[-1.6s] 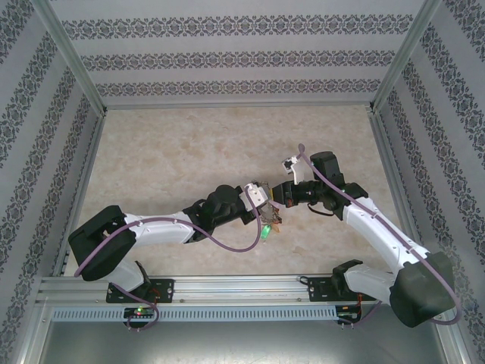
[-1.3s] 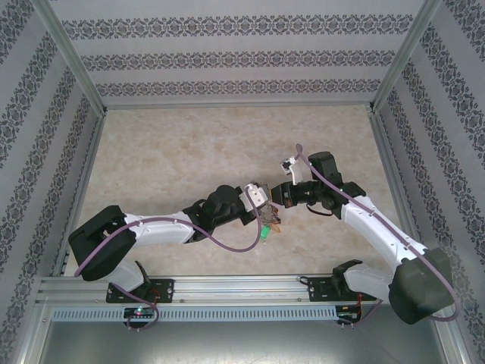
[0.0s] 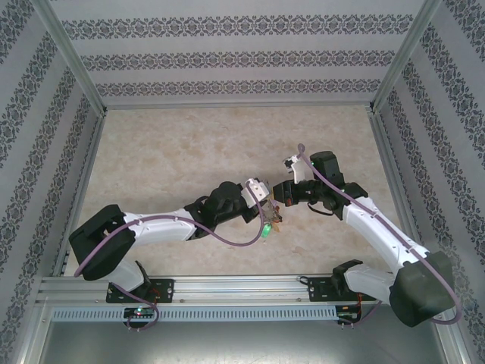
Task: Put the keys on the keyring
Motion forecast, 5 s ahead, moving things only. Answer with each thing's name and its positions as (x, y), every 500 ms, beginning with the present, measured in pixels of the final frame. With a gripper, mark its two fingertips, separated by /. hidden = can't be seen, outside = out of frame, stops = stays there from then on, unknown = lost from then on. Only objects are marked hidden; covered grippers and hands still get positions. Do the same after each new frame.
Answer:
robot's right gripper: (270, 193)/(270, 193) (270, 188)/(271, 188) (272, 187)/(273, 186) (274, 186)/(274, 186) (275, 185)/(275, 185) (276, 186)/(276, 186) (276, 189)/(277, 189) (282, 187)/(283, 187) (278, 191)/(282, 191) (265, 206)/(270, 202) (261, 210)/(268, 203)

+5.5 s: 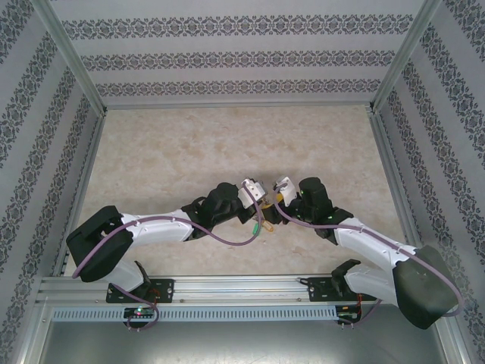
metal keyring disc with tagged keys: (259, 202) (251, 214) (243, 226) (242, 227) (242, 227) (242, 227) (243, 228) (246, 228) (249, 226) stops
robot's left gripper: (261, 195)/(261, 195) (262, 194)/(262, 194) (259, 186)/(264, 194) (232, 176)/(247, 185) (211, 222)/(228, 220) (214, 231)/(230, 228) (218, 230)/(233, 226) (225, 225)/(238, 222) (227, 201)/(239, 198) (219, 215)/(231, 211) (225, 227)/(238, 224)
robot's right gripper: (262, 208)/(273, 198) (260, 208)/(266, 201) (262, 202)/(263, 201) (264, 198)/(272, 197) (253, 212)/(261, 212) (251, 218)/(260, 218) (255, 216)/(264, 216) (251, 219)/(257, 219) (261, 204)/(268, 205) (268, 242)/(277, 244) (263, 237)/(271, 240)

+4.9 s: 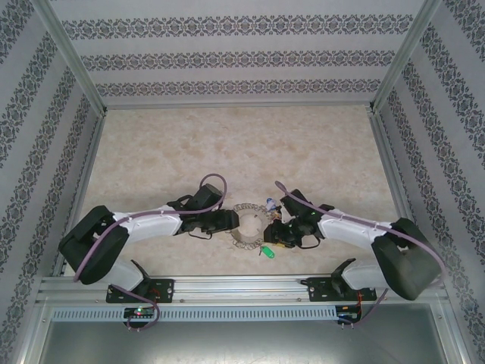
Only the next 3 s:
metal keyring disc with tagged keys: (249, 226) (246, 211) (245, 193) stops
robot's left gripper: (225, 227)/(237, 224) (232, 217)/(244, 214) (227, 191)/(239, 188) (203, 189)/(219, 186) (135, 180)/(163, 172) (143, 180)/(170, 180) (146, 174)/(172, 176)
robot's right gripper: (265, 241)/(273, 243) (253, 225)/(259, 227) (245, 210)/(251, 213) (283, 182)/(293, 184) (324, 166)/(346, 168) (314, 168)/(338, 168) (314, 166)/(340, 166)

